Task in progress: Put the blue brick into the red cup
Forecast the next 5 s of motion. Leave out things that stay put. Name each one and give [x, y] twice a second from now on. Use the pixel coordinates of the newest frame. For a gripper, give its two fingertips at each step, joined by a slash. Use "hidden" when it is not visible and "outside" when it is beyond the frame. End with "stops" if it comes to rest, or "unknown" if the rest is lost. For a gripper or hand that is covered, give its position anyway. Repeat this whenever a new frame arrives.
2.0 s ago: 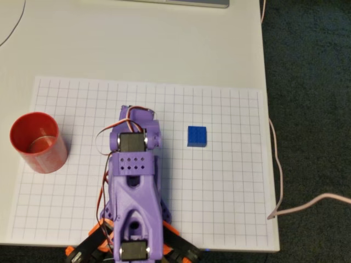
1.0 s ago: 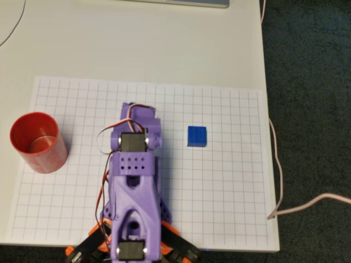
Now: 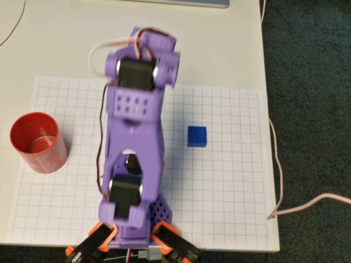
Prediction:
blue brick: [197, 136] [197, 136] [197, 136] [197, 136] [197, 136] [197, 136] [197, 136] [197, 136] hidden [197, 150] hidden
gripper: [155, 55]/[155, 55] [193, 82]/[193, 82] [199, 123]/[199, 123] [199, 127]/[199, 127] [190, 131]/[190, 131] [195, 133]/[195, 133] [197, 136]/[198, 129] [189, 142]/[188, 96] [197, 151]/[197, 106] [195, 159]/[194, 146] [221, 118]/[225, 105]

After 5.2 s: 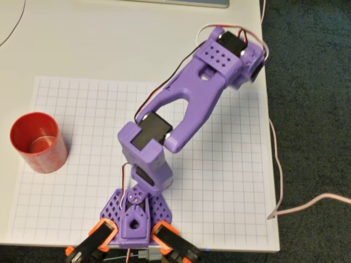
gripper: [243, 79]/[250, 66] [218, 5]/outside [91, 8]/outside [16, 98]/[5, 80] [42, 142]/[32, 128] [42, 140]/[17, 102] [44, 135]/[6, 82] [43, 135]/[43, 134] [122, 30]/[122, 30] [148, 31]/[148, 31] [143, 73]/[143, 73]

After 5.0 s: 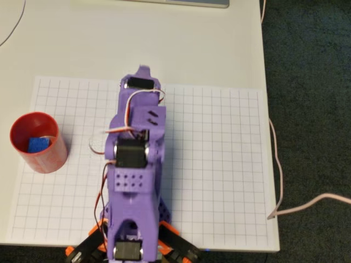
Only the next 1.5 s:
gripper: [143, 69]/[143, 69] [143, 124]/[143, 124] stops

